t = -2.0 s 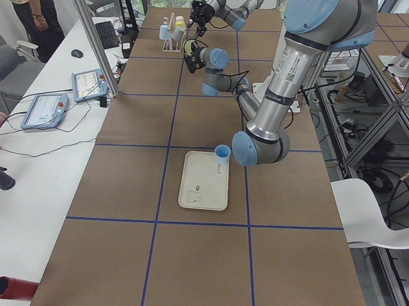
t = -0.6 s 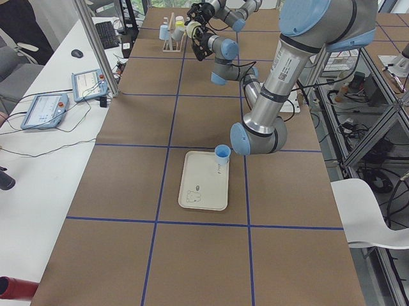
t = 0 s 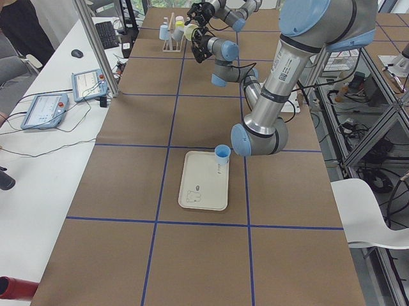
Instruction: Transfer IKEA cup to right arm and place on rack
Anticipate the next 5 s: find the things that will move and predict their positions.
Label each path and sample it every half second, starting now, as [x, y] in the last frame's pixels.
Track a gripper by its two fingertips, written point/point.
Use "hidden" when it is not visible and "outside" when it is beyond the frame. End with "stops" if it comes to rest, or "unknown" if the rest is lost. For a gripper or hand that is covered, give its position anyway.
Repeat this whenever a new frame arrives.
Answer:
pale cream cup: [191, 32] [190, 31] [188, 30] [175, 22] [163, 15] [157, 11] [155, 9] [157, 12] [160, 15] [163, 18] [164, 23]
robot's left gripper: [194, 39]/[194, 38] [194, 39]/[194, 38] [197, 48]/[192, 36] [198, 61]/[194, 45] [198, 66]/[194, 50] [197, 68]/[193, 52] stops
robot's right gripper: [186, 27]/[194, 39] [186, 28]/[192, 38] [184, 25]/[190, 36] [172, 23]/[176, 30] [159, 14]/[163, 15] [152, 6]/[156, 3] [151, 9]/[156, 6] [154, 12]/[159, 9] [157, 15]/[161, 12] [160, 17]/[164, 13] [161, 18]/[165, 14]

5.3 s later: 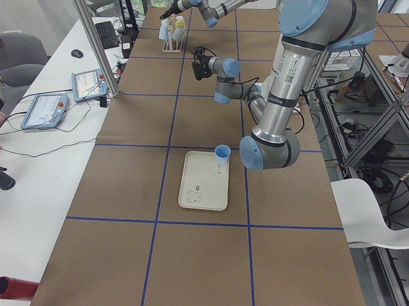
robot's left gripper: [197, 70]/[193, 54] [197, 72]/[193, 56] [188, 96]/[189, 79] [184, 138]/[187, 120] [203, 157]/[204, 139] [217, 161]/[217, 144] [221, 166]/[222, 151] [222, 162]/[222, 154] [216, 138]/[216, 137] [197, 91]/[197, 90] [198, 61]/[198, 60]
robot's right gripper: [161, 19]/[166, 14] [161, 20]/[167, 14] [163, 22]/[167, 17] [170, 29]/[173, 25] [178, 33]/[180, 29] [183, 36]/[185, 31] [185, 37]/[185, 32] [185, 38]/[186, 33] [190, 40]/[192, 39] [197, 35]/[199, 41] [210, 31]/[211, 41]

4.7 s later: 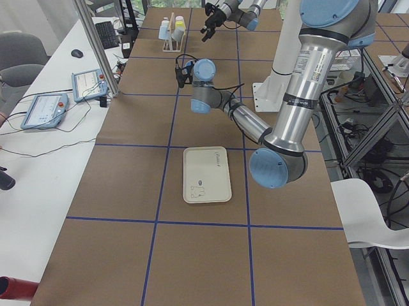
light blue cup: hidden [204, 46] [207, 42] [209, 38] [211, 35] [209, 35] [202, 35] [190, 36] [178, 26] [168, 13] [165, 10]
robot's left gripper: [195, 76]/[195, 76] [204, 55]/[204, 55] [212, 46]/[211, 45] [213, 43]/[213, 42] [213, 43]/[213, 43] [212, 44]/[211, 42] [212, 49]/[209, 39] [209, 63]/[206, 49] [198, 74]/[196, 60] [178, 106]/[179, 89] [159, 137]/[162, 121]
robot's right gripper: [202, 34]/[203, 42] [214, 27]/[215, 40] [213, 24]/[216, 39] [209, 26]/[213, 41] [207, 26]/[211, 41] [206, 29]/[209, 40] [203, 27]/[207, 38] [190, 29]/[192, 36] [177, 26]/[178, 25] [167, 11]/[169, 7] [164, 4]/outside

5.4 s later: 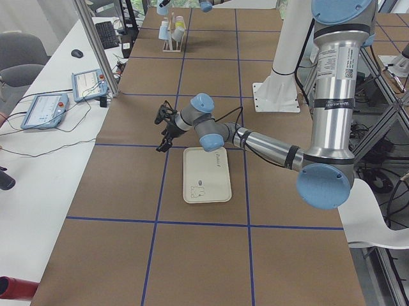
light blue cup: [162, 8] [163, 9] [165, 11] [165, 15] [166, 19] [166, 22] stops
robot's left gripper: [158, 150]/[163, 135] [159, 152]/[164, 138] [158, 152]/[164, 137] [159, 151]/[164, 137] [159, 152]/[164, 137] [161, 159]/[167, 145] [163, 178]/[171, 163] [170, 185]/[178, 165] [193, 202]/[199, 180] [198, 207]/[204, 185] [199, 207]/[205, 185]
robot's right gripper: [161, 7]/[163, 2] [162, 10]/[165, 5] [163, 11]/[166, 6] [164, 12]/[166, 7] [165, 15]/[168, 10] [165, 16]/[169, 10] [167, 9]/[169, 3] outside [190, 1]/outside [200, 3]/outside [201, 1]/outside

